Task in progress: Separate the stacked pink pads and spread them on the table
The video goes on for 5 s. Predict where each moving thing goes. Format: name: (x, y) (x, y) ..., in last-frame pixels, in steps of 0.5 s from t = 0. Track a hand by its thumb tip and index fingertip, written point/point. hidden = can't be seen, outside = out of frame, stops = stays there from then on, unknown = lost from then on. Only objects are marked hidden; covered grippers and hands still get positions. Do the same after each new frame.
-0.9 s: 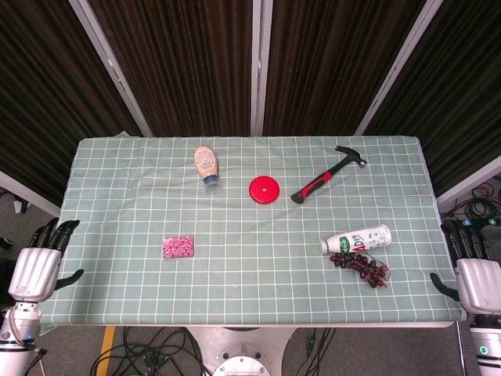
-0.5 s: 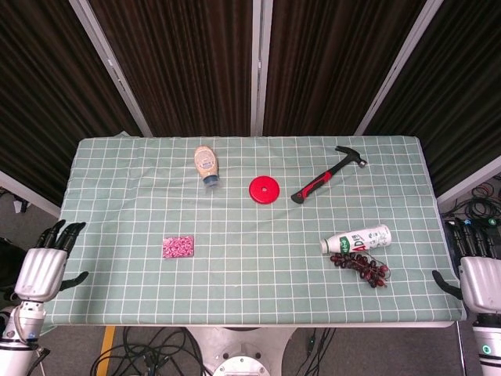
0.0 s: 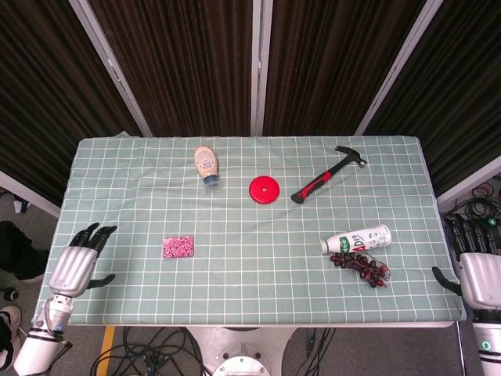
pink patterned pad: (178, 247) (178, 247) (178, 247) (178, 247) (178, 247) (178, 247) (178, 246) (178, 243) (166, 229) (160, 219) (159, 217)
left robot hand: (115, 276)/(117, 227) (165, 277)/(178, 231) (174, 268)/(185, 226) (178, 262)/(187, 224) (178, 261)/(187, 225) (179, 258)/(188, 226) (179, 257)/(187, 226) (179, 255)/(185, 228) (166, 241)/(170, 215) (160, 231)/(162, 203) (168, 238)/(171, 209)

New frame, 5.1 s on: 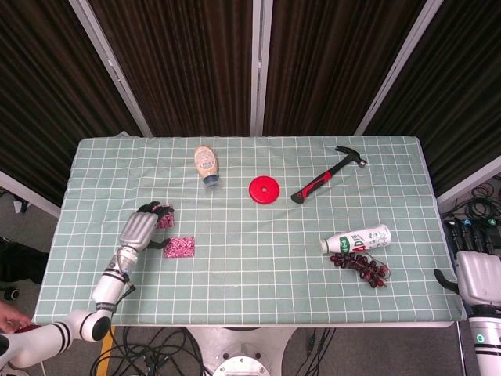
pink patterned pad: (179, 248) (179, 248) (179, 248) (179, 248) (179, 247) (179, 247) (181, 245) (197, 233) (214, 228) (221, 224) (221, 223)
left robot hand: (170, 240)/(174, 211) (178, 258)/(183, 228) (180, 259)/(185, 229) (180, 260)/(184, 230) (181, 259)/(185, 230) (182, 258)/(185, 230) (183, 255)/(185, 228) (199, 244)/(202, 216) (213, 239)/(219, 208) (209, 235)/(214, 199) (164, 242)/(167, 201)
right robot hand: (434, 270)/(445, 221) (435, 271)/(446, 221) (436, 271)/(447, 222) (437, 272)/(448, 222) (437, 272)/(448, 222) (438, 272)/(449, 222) (437, 272)/(448, 222) (439, 271)/(451, 222) (444, 271)/(456, 223) (444, 270)/(458, 222) (435, 268)/(445, 220)

